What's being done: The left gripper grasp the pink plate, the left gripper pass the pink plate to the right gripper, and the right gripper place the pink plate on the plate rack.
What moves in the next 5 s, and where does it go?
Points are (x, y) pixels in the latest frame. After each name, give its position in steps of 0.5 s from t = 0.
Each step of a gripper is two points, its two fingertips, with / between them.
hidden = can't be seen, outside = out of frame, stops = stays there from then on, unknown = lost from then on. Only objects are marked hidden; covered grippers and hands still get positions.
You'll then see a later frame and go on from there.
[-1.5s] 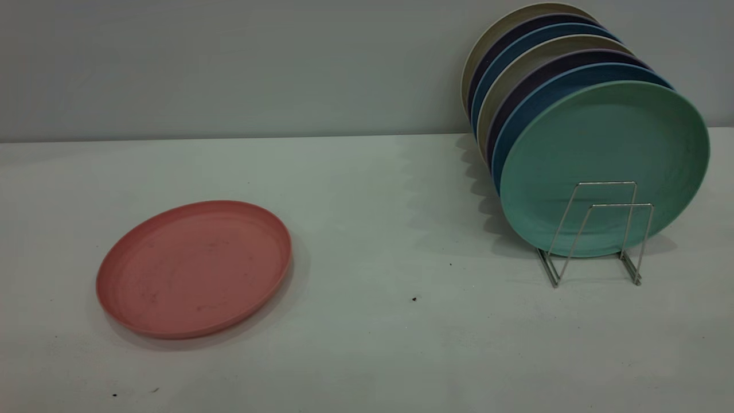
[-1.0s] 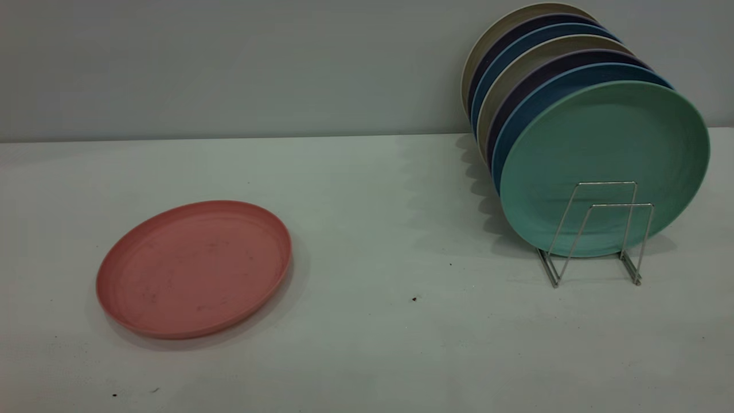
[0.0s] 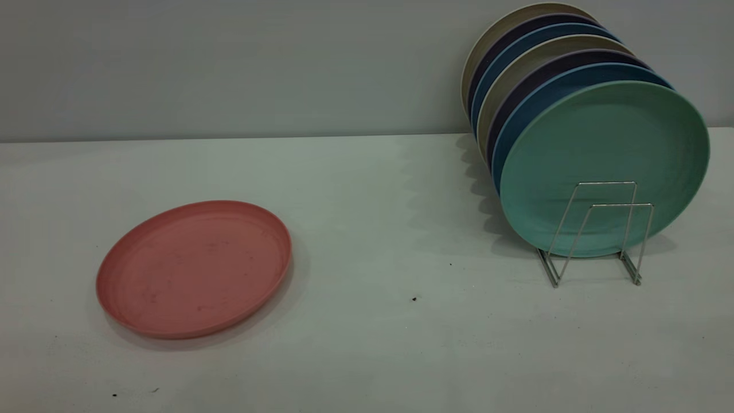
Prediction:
pink plate: (195, 270) (195, 270) (195, 270) (195, 270) (195, 270) (195, 270) (195, 270) (195, 270) (206, 263) (219, 234) (276, 189)
robot's left gripper: outside outside outside (44, 193)/(96, 172) (39, 245)/(79, 213) (63, 304)/(101, 274) (78, 312)/(114, 284) (98, 315)/(129, 286) (118, 307)/(126, 299) (128, 274)/(128, 273) (191, 216)/(192, 215)
robot's right gripper: outside outside outside outside outside (690, 77)/(732, 74) (673, 84)/(713, 83) (674, 82)/(716, 80) (675, 80)/(716, 79) (664, 75)/(703, 79) (609, 103)/(643, 111)

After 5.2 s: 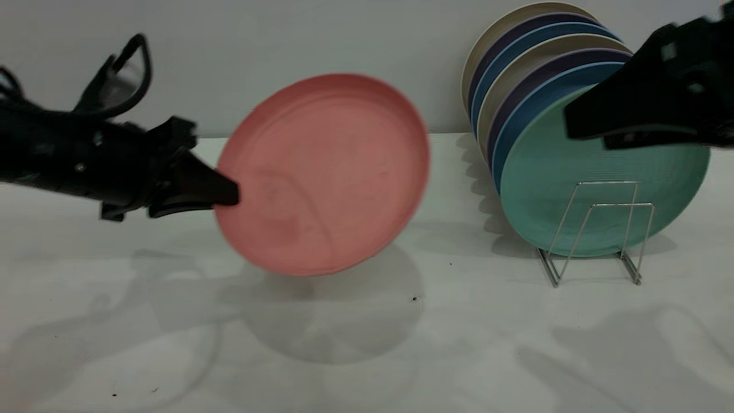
pink plate: (322, 174) (429, 199) (467, 188) (503, 179) (521, 214) (572, 212) (636, 180) (678, 141) (703, 105) (692, 94) (681, 84)
robot's left gripper: (233, 196)/(234, 195) (324, 210)/(325, 210) (371, 198)/(371, 198) (380, 194)/(381, 193) (355, 196)/(377, 178) (213, 221)/(243, 198) (155, 259)/(189, 242) stops
robot's right gripper: (569, 124)/(600, 136) (547, 159)/(575, 172) (551, 157)/(573, 167) (560, 159)/(570, 163) (577, 174)/(583, 176) (611, 196)/(615, 191) (712, 105)/(716, 96) (703, 66)/(705, 57) outside outside (724, 12)/(723, 5)

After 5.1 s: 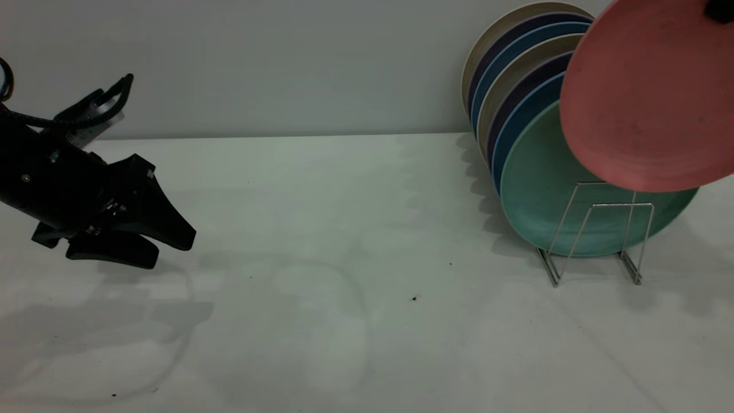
pink plate: (679, 81) (660, 91) (644, 103) (638, 123) (623, 165) (618, 188) stops
robot's left gripper: (155, 256)/(190, 238) (155, 256)/(190, 238) (155, 255)/(189, 237) (152, 255)/(187, 237) (152, 255)/(187, 237) (150, 257)/(186, 238) (68, 223)/(114, 214) outside outside outside outside
robot's right gripper: (715, 15)/(714, 7) (677, 35)/(676, 27) (673, 40)/(671, 33) (672, 46)/(670, 30) (667, 54)/(664, 36) (659, 57)/(663, 48) (725, 99)/outside outside outside outside outside

